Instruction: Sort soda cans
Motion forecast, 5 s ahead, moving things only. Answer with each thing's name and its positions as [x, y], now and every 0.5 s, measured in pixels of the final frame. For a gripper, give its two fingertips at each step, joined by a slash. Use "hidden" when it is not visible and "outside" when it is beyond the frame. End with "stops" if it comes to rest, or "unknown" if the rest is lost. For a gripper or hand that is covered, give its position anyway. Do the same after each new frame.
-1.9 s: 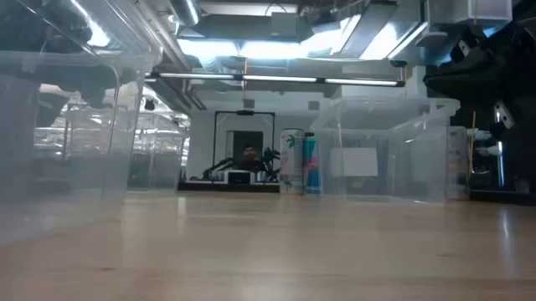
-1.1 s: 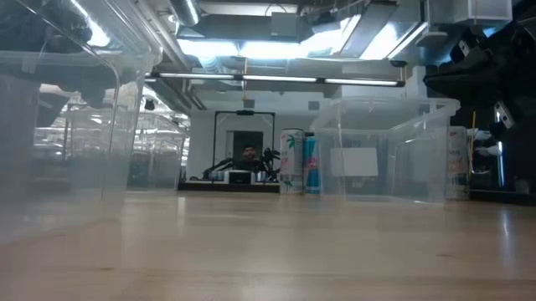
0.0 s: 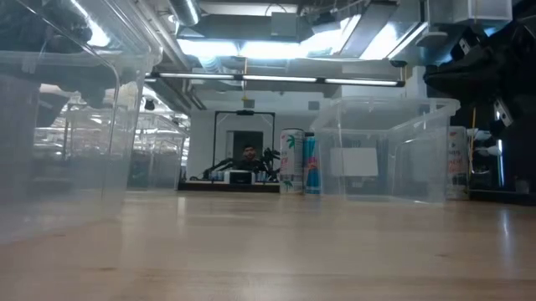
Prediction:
clear plastic bin with white label: [385, 150] [385, 150] [385, 150] [385, 150] [385, 150] [385, 150] [385, 150] [384, 150] [381, 150] [358, 149] [363, 144]
robot's left gripper: [136, 77]/[136, 77] [137, 75]/[137, 74] [141, 63]/[141, 62] [141, 64]/[141, 63] [141, 63]/[141, 63] [141, 48]/[141, 48] [138, 29]/[138, 29] [135, 18]/[135, 17] [138, 29]/[138, 29] stops
robot's right gripper: [423, 85]/[422, 83] [422, 54]/[422, 52] [430, 10]/[430, 8] [385, 22]/[384, 20] [365, 41]/[364, 40] [360, 61]/[357, 59] [394, 75]/[368, 69] [405, 99]/[377, 103] [409, 132]/[387, 133] [408, 132]/[406, 132] [405, 131]/[403, 131]

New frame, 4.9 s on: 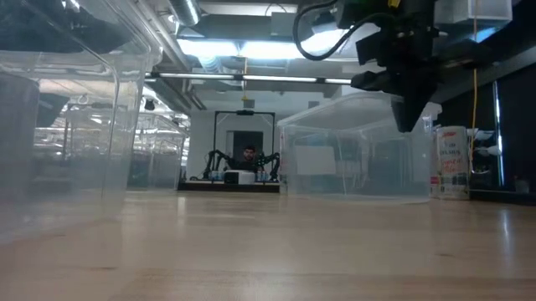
clear plastic bin with white label: [358, 148] [375, 133] [393, 119] [408, 107] [418, 109] [425, 113] [427, 118] [428, 124] stops
robot's left gripper: [139, 31]/[139, 31] [139, 31]/[139, 31] [138, 27]/[138, 27] [135, 16]/[135, 16] [133, 11]/[133, 11] outside outside outside [130, 2]/[129, 2] [130, 4]/[130, 4] [131, 7]/[131, 7]
robot's right gripper: [407, 132]/[405, 132] [408, 104]/[406, 105] [434, 87]/[431, 88] [466, 61]/[462, 63] outside outside outside outside [348, 36]/[327, 31] [348, 70]/[321, 56] [342, 95]/[315, 85]

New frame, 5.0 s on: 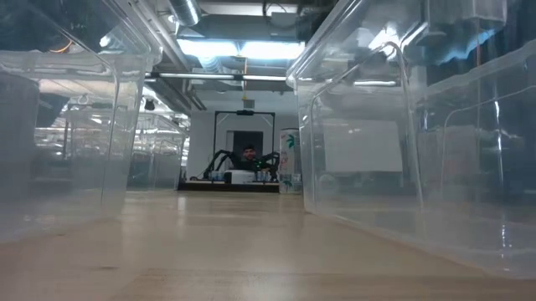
slim blue and silver can: [314, 166] [314, 166] [314, 166] [314, 166] [314, 166] [314, 166] [315, 164] [326, 139] [331, 92] [311, 62] [292, 32]
robot's left gripper: [131, 7]/[131, 7] [130, 4]/[130, 4] [129, 1]/[129, 1] [131, 5]/[131, 5] [131, 6]/[131, 6] [131, 6]/[131, 6] [131, 6]/[131, 6] [132, 8]/[132, 8] [141, 11]/[139, 5] [190, 21]/[195, 17] [243, 36]/[246, 35]
robot's right gripper: [342, 95]/[315, 85] [352, 130]/[320, 128] [353, 142]/[320, 141] [350, 171]/[317, 167] [340, 182]/[308, 174] [342, 194]/[309, 185] [339, 200]/[317, 195] [329, 163]/[310, 155] [317, 92]/[301, 77] [299, 42]/[287, 27] [289, 2]/outside

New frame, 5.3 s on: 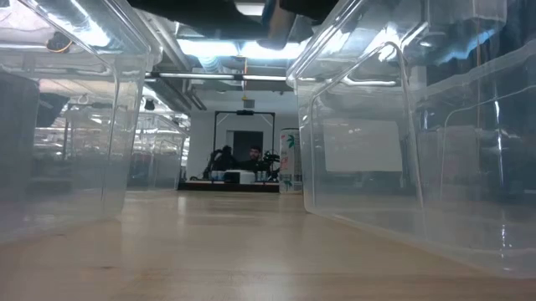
slim blue and silver can: [280, 14] [279, 10] [278, 7] [280, 1] [267, 8] [264, 27] [262, 45] [265, 51] [274, 41] [283, 32] [316, 21]
robot's left gripper: [266, 31]/[271, 34] [277, 26]/[282, 32] [280, 20]/[285, 24] [281, 14]/[286, 18] [267, 22]/[273, 23] [260, 66]/[265, 60] [261, 69]/[267, 63] [261, 89]/[266, 85] [262, 91]/[266, 87] [259, 87]/[264, 83] [216, 62]/[216, 51]
robot's right gripper: [279, 0]/outside outside outside outside outside outside [293, 12]/outside [281, 41]/[262, 21] [274, 55]/[257, 39] [275, 54]/[261, 41] outside

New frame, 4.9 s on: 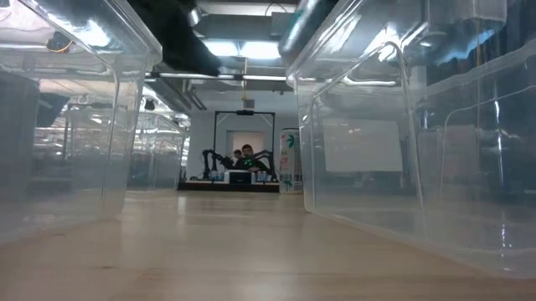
clear plastic bin with white label: [429, 125] [429, 125] [429, 125] [430, 125] [432, 125] [426, 115] [418, 126] stops
slim blue and silver can: [307, 18] [380, 42] [407, 90] [412, 114] [414, 135] [409, 134] [406, 145] stops
robot's left gripper: [218, 70]/[218, 60] [205, 67]/[198, 54] [205, 64]/[197, 52] [204, 66]/[196, 53] [204, 66]/[196, 53] [204, 66]/[196, 53] [204, 67]/[196, 55] [203, 70]/[194, 59] [204, 66]/[195, 57] [205, 62]/[196, 54] [206, 60]/[197, 52]
robot's right gripper: outside [399, 4]/[363, 18] [413, 63]/[376, 74] [413, 101]/[375, 106] [419, 116]/[382, 120] [423, 116]/[375, 120] [399, 61]/[353, 72] [454, 4]/[399, 30] outside/[497, 15] outside outside

